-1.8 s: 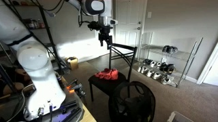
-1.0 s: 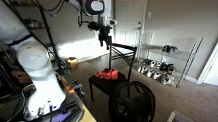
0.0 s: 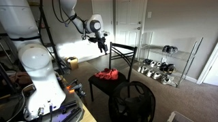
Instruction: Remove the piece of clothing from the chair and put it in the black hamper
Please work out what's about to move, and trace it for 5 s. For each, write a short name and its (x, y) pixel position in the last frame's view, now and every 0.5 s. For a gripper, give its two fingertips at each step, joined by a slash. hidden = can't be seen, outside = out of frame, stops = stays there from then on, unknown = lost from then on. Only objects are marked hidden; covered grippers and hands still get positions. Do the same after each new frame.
gripper: (106, 55)/(102, 53) (108, 57)/(104, 55) (107, 58)/(103, 56) (103, 59)/(98, 57) (108, 62)/(103, 60) (112, 66)/(108, 64) (112, 66)/(108, 64) (111, 69)/(107, 67) (110, 74)/(106, 73) (110, 75)/(107, 74) (109, 75)/(108, 74)

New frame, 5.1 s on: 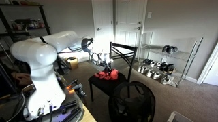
red garment: (108, 75) (110, 74) (112, 74) (112, 75) (114, 74) (120, 73) (124, 71) (126, 70) (130, 74) (129, 74) (129, 72)
gripper: (109, 75)/(109, 74) (111, 72)/(111, 72) (114, 70)/(114, 70) (115, 71)/(114, 71) (115, 71)/(114, 71) (121, 67)/(121, 67) (127, 64)/(127, 64) (126, 61)/(126, 60) (130, 63)/(130, 62) (127, 63)/(128, 62) (127, 56)/(127, 56)

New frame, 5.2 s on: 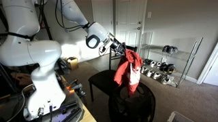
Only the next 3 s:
red garment: (129, 70) (130, 69) (132, 67) (126, 67) (127, 68) (128, 76) (128, 97)
gripper: (127, 56)/(128, 55) (129, 54)/(129, 53) (130, 51)/(131, 50) (126, 52)/(126, 51) (126, 53)/(126, 52) (126, 55)/(127, 52) (124, 57)/(127, 50)

